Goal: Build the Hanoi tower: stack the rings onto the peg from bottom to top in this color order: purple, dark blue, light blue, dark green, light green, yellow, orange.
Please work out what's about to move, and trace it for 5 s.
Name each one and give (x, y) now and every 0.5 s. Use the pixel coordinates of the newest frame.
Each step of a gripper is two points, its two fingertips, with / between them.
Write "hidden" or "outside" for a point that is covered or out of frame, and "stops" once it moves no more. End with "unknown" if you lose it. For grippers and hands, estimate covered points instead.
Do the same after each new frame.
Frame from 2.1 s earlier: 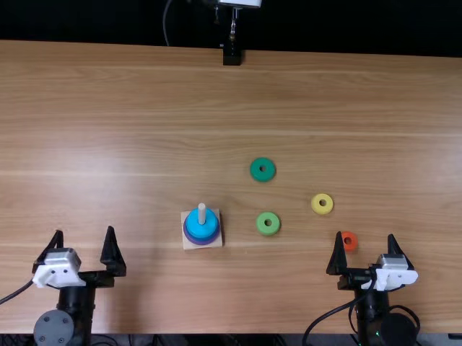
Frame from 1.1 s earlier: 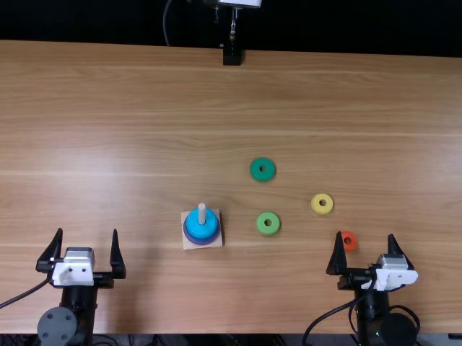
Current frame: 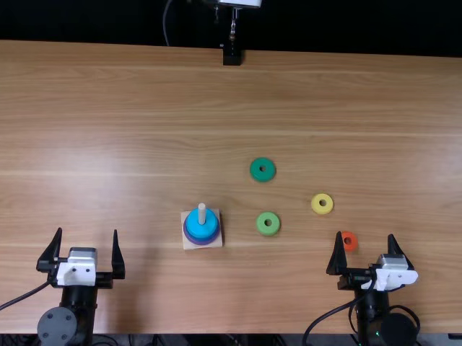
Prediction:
robot's right gripper: (339, 232)/(389, 233) (341, 230)/(391, 231) (370, 231)/(429, 233) (348, 182)/(406, 178) (285, 169)/(332, 155) (275, 172)/(318, 159) (258, 152)/(299, 139) (243, 168)/(281, 154) (240, 170)/(277, 156) stops

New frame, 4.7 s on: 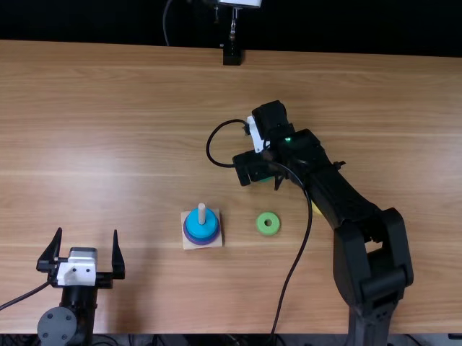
dark green ring: (263, 169) (263, 169) (263, 169) hidden hidden hidden hidden hidden hidden hidden (219, 192)
robot's right gripper: (238, 169)/(275, 156) (239, 170)/(275, 157) (239, 170)/(275, 157) (240, 177)/(276, 164) (245, 175)/(272, 166) (247, 174)/(270, 166) (250, 182)/(273, 175) (243, 188)/(269, 177) (236, 203)/(262, 190) (213, 203)/(239, 186) (206, 205)/(231, 187)

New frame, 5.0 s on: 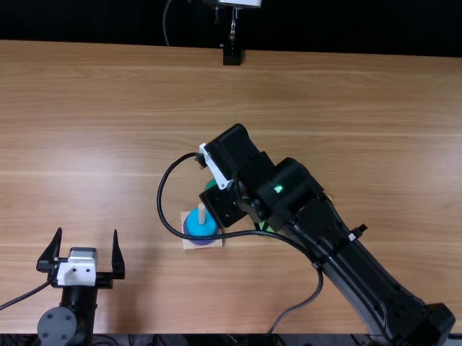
dark green ring: (219, 192) (204, 198) (202, 200) (201, 200) (201, 200) (201, 200) (202, 202) (202, 203) (200, 204) stops
robot's right gripper: (206, 205)/(231, 187) (192, 213)/(217, 194) (190, 215)/(215, 196) (190, 215)/(214, 195) (189, 215)/(214, 195) (190, 215)/(214, 195) (190, 216)/(215, 197) (191, 217)/(215, 198) (189, 217)/(214, 198) (186, 221)/(210, 201) (185, 220)/(210, 201)

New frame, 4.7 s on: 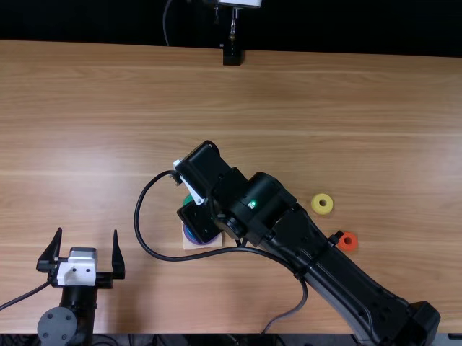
dark green ring: (198, 206) (198, 206) (198, 206) (198, 206) (199, 206) (201, 206) (202, 211) (202, 219) stops
robot's right gripper: (185, 220)/(210, 201) (185, 220)/(210, 201) (186, 220)/(210, 201) (186, 220)/(210, 200) (187, 220)/(211, 200) (192, 216)/(216, 197) (187, 218)/(220, 193) (164, 179)/(204, 154) (203, 142)/(245, 126) (233, 198)/(271, 183) (246, 218)/(283, 205)

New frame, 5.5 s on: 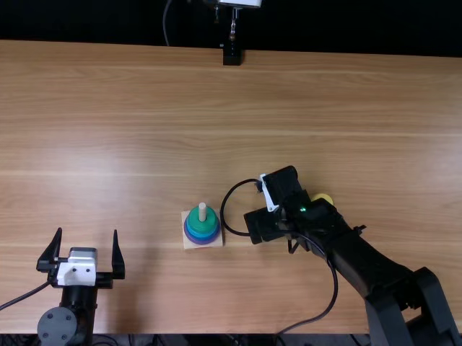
robot's right gripper: (249, 225)/(287, 211) (254, 234)/(292, 220) (249, 220)/(287, 206) (248, 221)/(286, 207) (245, 223)/(282, 208) (245, 223)/(282, 209) (245, 223)/(282, 209) (245, 223)/(282, 209) (245, 223)/(282, 209) (245, 223)/(283, 209) (247, 231)/(285, 216)

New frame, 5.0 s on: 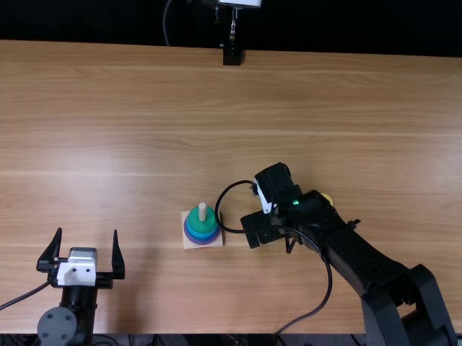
robot's right gripper: (247, 231)/(285, 216) (253, 229)/(280, 218) (256, 227)/(277, 219) (256, 224)/(278, 216) (252, 216)/(276, 207) (230, 208)/(255, 196) (209, 209)/(233, 194) (208, 208)/(232, 192) (197, 207)/(221, 191) (194, 210)/(217, 194) (190, 214)/(213, 197)

